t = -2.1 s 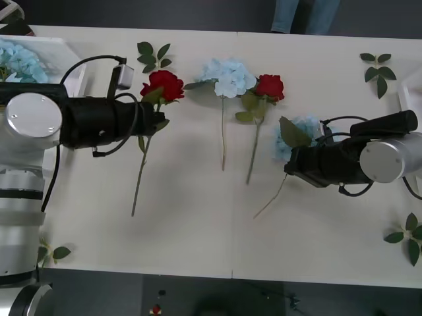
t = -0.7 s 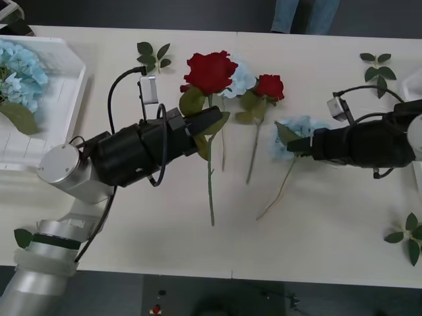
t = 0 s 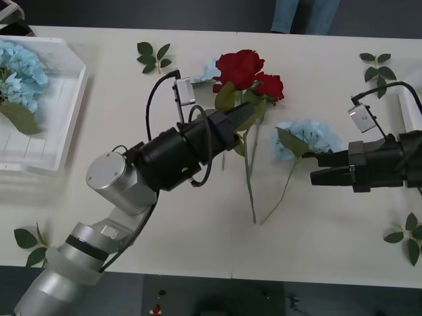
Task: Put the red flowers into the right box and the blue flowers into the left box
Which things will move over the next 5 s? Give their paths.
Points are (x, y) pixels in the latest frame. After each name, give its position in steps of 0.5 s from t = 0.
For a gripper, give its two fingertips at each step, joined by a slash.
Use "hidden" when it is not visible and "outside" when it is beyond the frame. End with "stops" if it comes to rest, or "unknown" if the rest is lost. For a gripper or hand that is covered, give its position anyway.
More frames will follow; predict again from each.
long-stemmed red rose: (243, 121) (245, 119) (245, 118) (245, 118) (245, 118) (245, 118) (249, 113) (303, 86) (354, 65) hidden hidden
robot's left gripper: (251, 106)/(251, 106) (254, 102)/(254, 102) (254, 102)/(254, 102) (254, 102)/(254, 102) (254, 102)/(254, 102) (255, 102)/(254, 102) (248, 105)/(232, 105) (165, 120)/(159, 114) (161, 106)/(145, 104) (214, 111)/(188, 107) (238, 130)/(208, 120)
robot's right gripper: (310, 176)/(316, 161) (302, 202)/(305, 183) (265, 203)/(269, 183) (240, 211)/(250, 191) (232, 203)/(240, 189) (233, 198)/(233, 198) (232, 197)/(232, 196) (276, 163)/(277, 162) (409, 115)/(409, 115) outside outside

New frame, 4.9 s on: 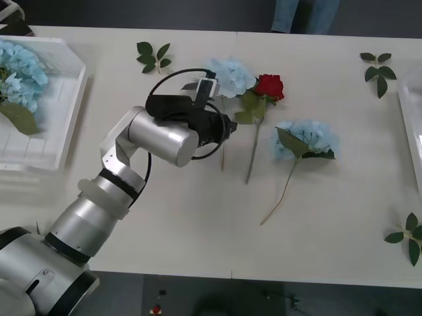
pale blue hydrangea: (223, 101) (223, 101) (223, 101) (222, 103) (212, 113) (176, 147) (173, 153) (172, 153) (160, 142) (102, 91) (68, 61)
blue hydrangea with curved stem: (299, 159) (299, 159) (299, 159) (299, 159) (299, 159) (299, 159) (298, 159) (292, 155) (291, 144) (334, 113) (364, 80)
robot's left gripper: (234, 125)/(204, 118) (240, 145)/(211, 134) (231, 147)/(213, 140) (219, 141)/(219, 141) (191, 154)/(191, 154) (148, 190)/(145, 188) (169, 181)/(138, 165) (186, 163)/(157, 151) (166, 161)/(164, 160) (136, 125)/(136, 125) (16, 56)/(16, 56)
robot's right gripper: outside outside outside (369, 153)/(396, 160) (320, 154)/(353, 163) (275, 151)/(309, 166) (262, 150)/(293, 166) (270, 156)/(287, 165) (276, 157)/(276, 157) (326, 120)/(326, 120) (362, 93)/(362, 93)

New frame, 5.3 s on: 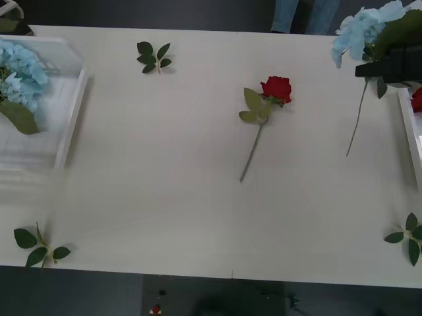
pale blue hydrangea: hidden (18, 92) (32, 107) stops
blue hydrangea with curved stem: (371, 61) (353, 70) (322, 56) (290, 72) (271, 88) (269, 88) (268, 88) (262, 87) (179, 70) hidden hidden
robot's left gripper: outside outside (116, 135)/(93, 125) (197, 171)/(184, 149) (248, 182)/(233, 153) (283, 182)/(268, 158) (282, 158)/(282, 157) (281, 153)/(280, 153) (223, 135)/(223, 135) (111, 90)/(111, 90) (18, 75)/(18, 75)
robot's right gripper: (357, 71)/(357, 71) (330, 84)/(330, 84) (298, 64)/(298, 64) (260, 87)/(260, 86) (252, 105)/(252, 105) (250, 106)/(250, 105) (250, 105)/(250, 105) (248, 110)/(251, 101) (244, 118)/(254, 94) (240, 106)/(257, 101) (253, 100)/(279, 114)

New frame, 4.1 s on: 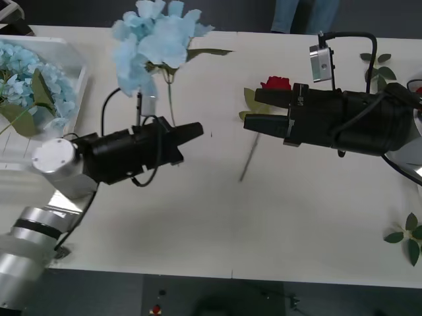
short-stemmed red rose: (264, 120) (264, 120) (264, 120) (264, 120) (264, 120) (264, 120) (264, 120) (264, 120) (265, 120) (259, 104) hidden
blue hydrangea with curved stem: (163, 67) hidden hidden hidden (17, 90) stops
robot's left gripper: (199, 126)/(199, 126) (93, 85)/(93, 85) (5, 74)/(5, 74) outside outside (34, 81)/(12, 77) (129, 106)/(111, 95) (147, 143)/(140, 121) (140, 153)/(140, 128) (157, 157)/(148, 121) (152, 147)/(134, 113)
robot's right gripper: (244, 117)/(254, 94) (240, 110)/(260, 107) (257, 98)/(283, 115) (257, 105)/(285, 121) (245, 114)/(273, 129) (248, 118)/(278, 132) (245, 127)/(275, 140) (249, 134)/(269, 141) (259, 138)/(259, 138) (249, 124)/(249, 124) (271, 93)/(271, 93)

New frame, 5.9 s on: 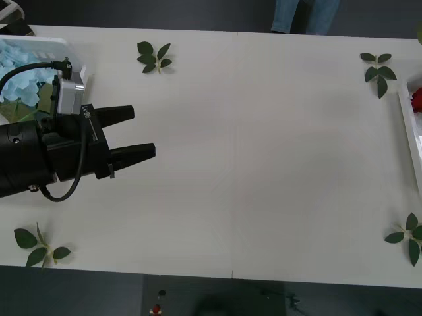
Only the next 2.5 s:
robot's right gripper: outside outside outside outside (345, 119)/(364, 119) (308, 139)/(318, 132)

